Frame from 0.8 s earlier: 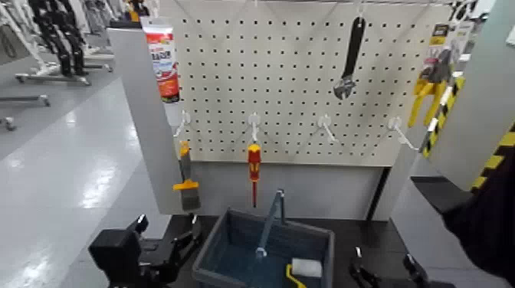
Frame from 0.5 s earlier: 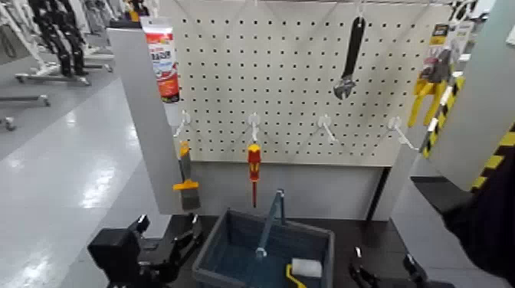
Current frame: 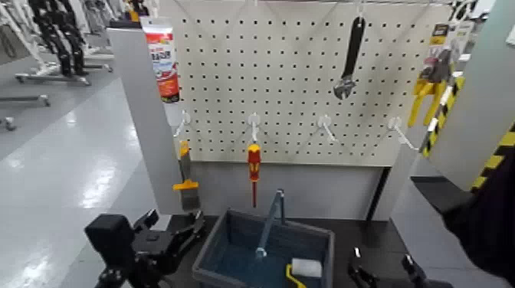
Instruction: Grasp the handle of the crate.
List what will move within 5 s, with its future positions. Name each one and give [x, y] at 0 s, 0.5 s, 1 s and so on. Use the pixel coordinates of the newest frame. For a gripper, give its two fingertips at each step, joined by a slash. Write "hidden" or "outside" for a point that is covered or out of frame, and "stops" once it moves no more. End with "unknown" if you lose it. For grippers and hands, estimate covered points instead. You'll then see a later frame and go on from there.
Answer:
gray-blue crate with handle: [264, 254] [264, 254] [264, 254] [264, 254] [264, 254] [264, 254] [264, 254] [266, 251] [272, 248] [281, 248] [288, 252]
paint roller with yellow handle: [303, 274] [303, 274] [303, 274] [303, 274] [303, 274] [303, 274] [303, 274] [307, 270] [313, 265] [322, 262] [324, 266]
robot's left gripper: [157, 215]/[202, 216] [176, 212]/[207, 203] [211, 219]/[230, 204] [235, 222]/[244, 200] [248, 219]/[252, 192] [261, 219]/[263, 190] [270, 223]/[272, 194] [279, 216]/[279, 203] [281, 214]/[281, 212] [287, 210]/[287, 208] [294, 217]/[294, 215]
robot's right gripper: [354, 256]/[405, 261] [353, 256]/[404, 261] [352, 256]/[402, 261] [350, 255]/[400, 260] [348, 254]/[398, 259] [346, 252]/[395, 257] [344, 252]/[393, 257] [343, 251]/[392, 256] [344, 251]/[393, 256] [347, 252]/[396, 257] [350, 253]/[399, 258]

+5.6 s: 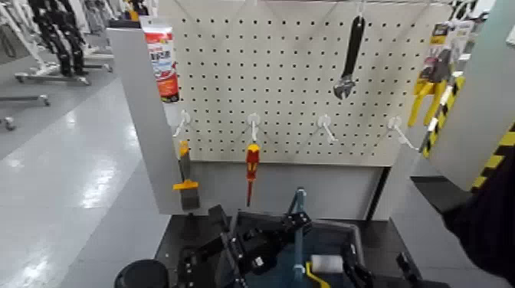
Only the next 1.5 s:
gray-blue crate with handle: [295, 259] [291, 271] [283, 273] [282, 273]
paint roller with yellow handle: [325, 272] [323, 284] [315, 286] [315, 285]
robot's left gripper: [306, 219]/[306, 218] [306, 233]/[306, 231] [300, 234]/[300, 232] [298, 233]/[298, 231]

